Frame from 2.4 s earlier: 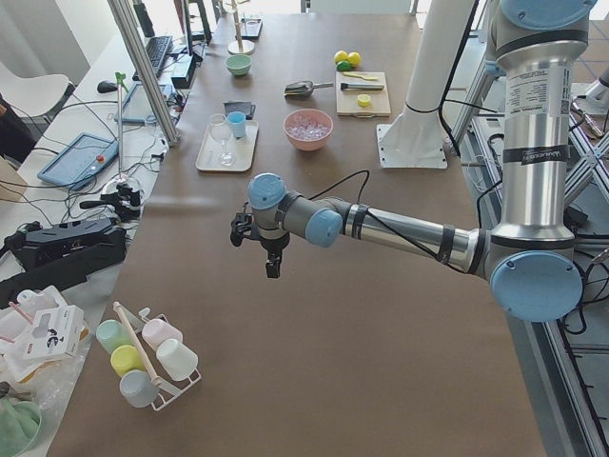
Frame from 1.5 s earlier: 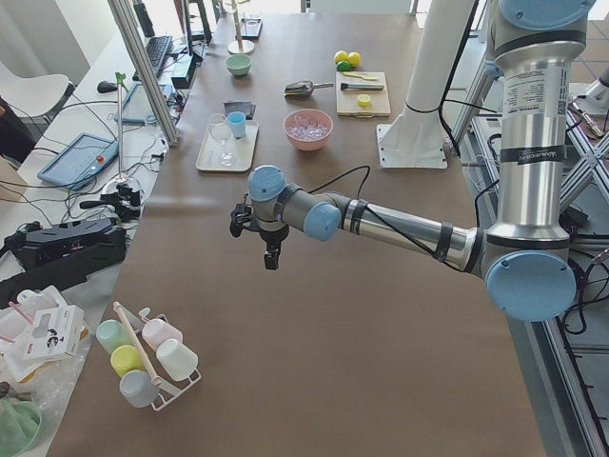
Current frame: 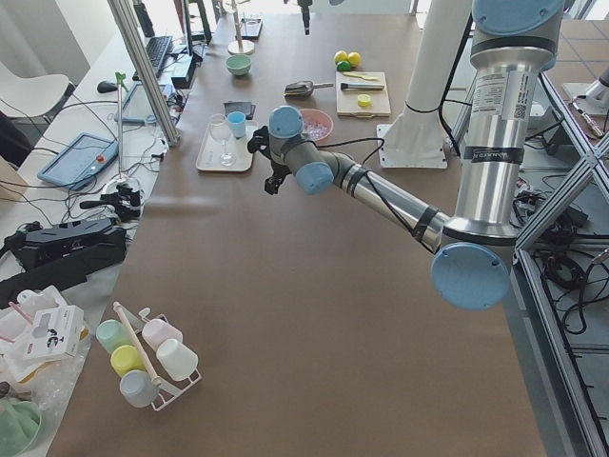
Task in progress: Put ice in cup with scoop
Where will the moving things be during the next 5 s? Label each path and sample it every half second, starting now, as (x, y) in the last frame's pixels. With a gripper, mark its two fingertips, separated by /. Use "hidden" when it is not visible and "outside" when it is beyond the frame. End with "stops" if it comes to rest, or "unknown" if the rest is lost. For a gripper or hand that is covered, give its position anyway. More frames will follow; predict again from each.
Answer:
metal scoop: (304, 89) (304, 89) (304, 89) (304, 89) (304, 89) (304, 89) (304, 89) (304, 89) (303, 88) (298, 74) (289, 58)
robot's left gripper: (274, 192)/(292, 172) (288, 184)/(308, 167) (292, 171)/(313, 158) (292, 166)/(314, 158) (287, 166)/(310, 163) (286, 160)/(309, 159) (284, 159)/(306, 157) (285, 155)/(307, 155) (286, 151)/(308, 151) stops
robot's right gripper: (307, 29)/(306, 22) (310, 53)/(309, 45) (320, 74)/(320, 63) (324, 82)/(324, 71) (323, 88)/(323, 77) (325, 89)/(325, 79) (325, 89)/(326, 82) (326, 88)/(326, 85) (327, 87)/(326, 84) (323, 75)/(323, 73) (313, 58)/(312, 55)

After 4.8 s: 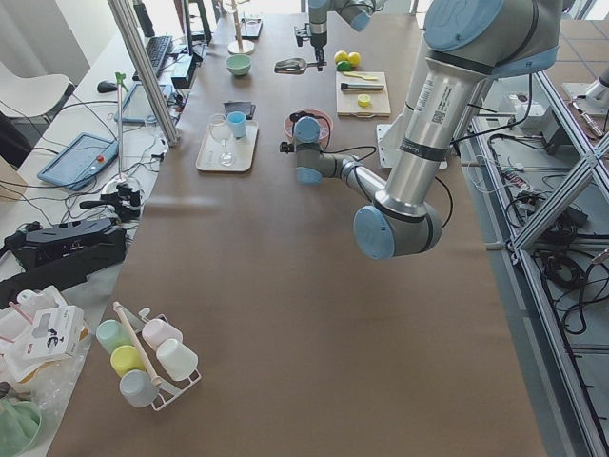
metal scoop: (295, 66) (287, 56) (294, 60) (304, 67) (310, 72) (315, 78) (319, 81) (320, 82) (318, 85) (316, 88) (318, 95)
robot's right gripper: (318, 65)/(317, 63) (309, 51)/(307, 48) (313, 46)/(310, 44) (325, 46)/(321, 45) (335, 42)/(331, 40) (337, 47)/(333, 45) (341, 51)/(337, 49) (340, 50)/(336, 48) (340, 51)/(336, 49) (337, 57)/(333, 54) (342, 64)/(338, 62)

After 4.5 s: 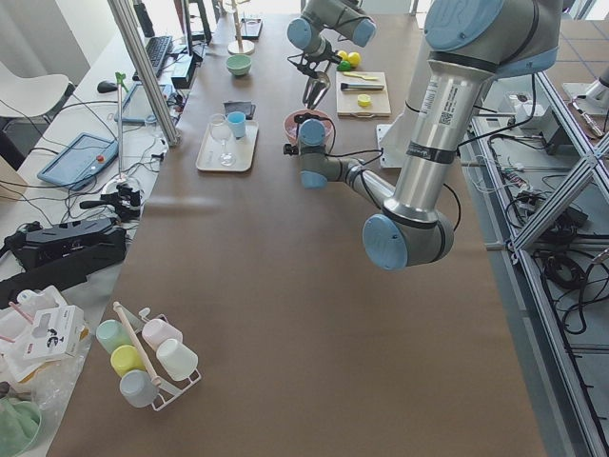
metal scoop: (316, 89) (318, 96) (321, 102) (321, 106) (320, 111) (318, 115) (316, 116) (314, 117) stops
robot's left gripper: (291, 153)/(313, 154) (293, 152)/(315, 152) (296, 151)/(318, 151) (308, 153)/(329, 153) (310, 153)/(332, 153) (309, 156)/(330, 155) (306, 155)/(328, 153) (306, 154)/(327, 153) (304, 154)/(326, 153) (303, 152)/(324, 151) (302, 148)/(324, 147)
robot's right gripper: (338, 57)/(334, 55) (342, 64)/(338, 62) (339, 66)/(335, 64) (339, 70)/(334, 68) (338, 75)/(333, 73) (335, 81)/(331, 79) (332, 88)/(328, 86) (330, 91)/(326, 89) (329, 93)/(325, 91) stops

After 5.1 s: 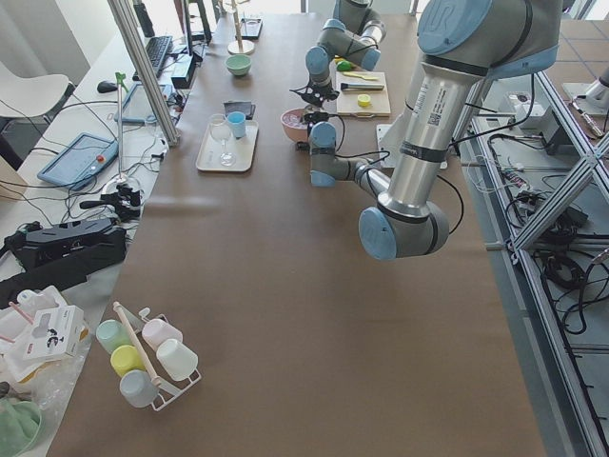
metal scoop: (310, 117) (311, 114) (312, 111) (312, 106) (313, 98) (311, 93) (308, 89) (305, 86) (293, 88) (282, 91) (272, 95)
robot's left gripper: (302, 148)/(324, 147) (301, 148)/(323, 146) (301, 148)/(323, 146) (301, 148)/(322, 147) (299, 149)/(320, 148) (296, 167)/(319, 164) (293, 193)/(317, 187) (293, 233)/(316, 221) (283, 267)/(302, 245) (281, 312)/(292, 281) (289, 340)/(290, 305)
robot's right gripper: (328, 95)/(323, 93) (328, 95)/(324, 93) (327, 95)/(323, 93) (328, 94)/(324, 91) (330, 89)/(326, 87) (331, 85)/(327, 83) (329, 86)/(328, 83) (333, 88)/(332, 85) (332, 86)/(331, 83) (316, 88)/(316, 86) (297, 92)/(297, 89)

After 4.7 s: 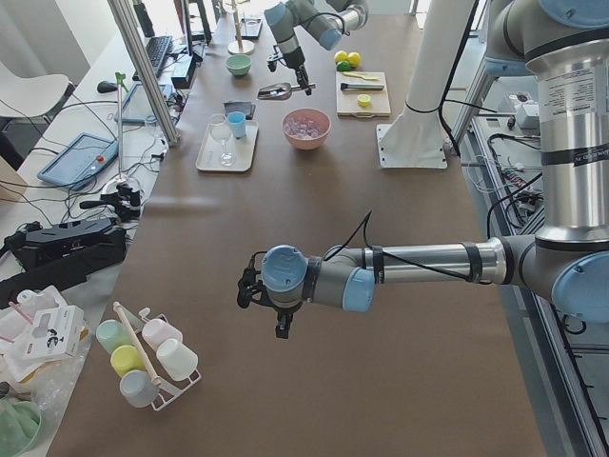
metal scoop: (279, 91) (269, 96) (259, 101) (250, 106) (250, 103) (251, 103) (253, 103) (255, 104) (256, 103) (258, 101) (268, 94)
robot's left gripper: (284, 326)/(291, 293) (291, 344)/(291, 308) (294, 347)/(294, 311) (298, 350)/(296, 313) (299, 360)/(297, 323) stops
robot's right gripper: (310, 90)/(309, 87) (290, 92)/(291, 90) (280, 94)/(281, 92) (279, 95)/(281, 93) (279, 92)/(280, 91) (281, 91)/(283, 89) (284, 91)/(285, 90) (285, 91)/(287, 90) (285, 91)/(287, 90) (286, 90)/(287, 89) (292, 85)/(293, 83)

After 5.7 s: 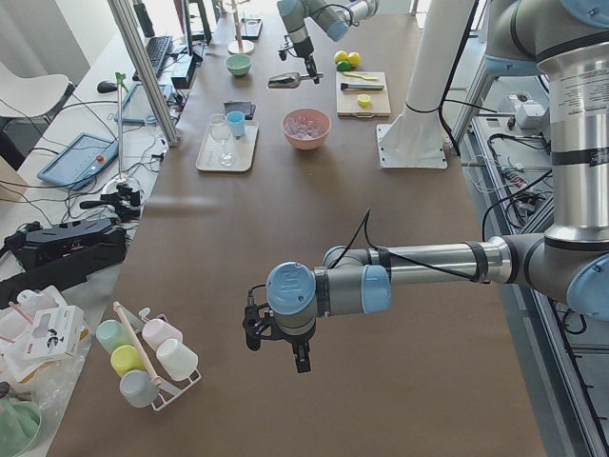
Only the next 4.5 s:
metal scoop: (288, 80) (295, 82) (300, 84) (301, 86) stops
robot's right gripper: (316, 79)/(316, 77) (324, 81)/(324, 79) (324, 83)/(324, 81) (323, 87)/(324, 85) (324, 88)/(325, 86) (325, 89)/(325, 86) (325, 89)/(325, 85) (324, 89)/(324, 80) (323, 88)/(323, 78) (314, 77)/(313, 68)

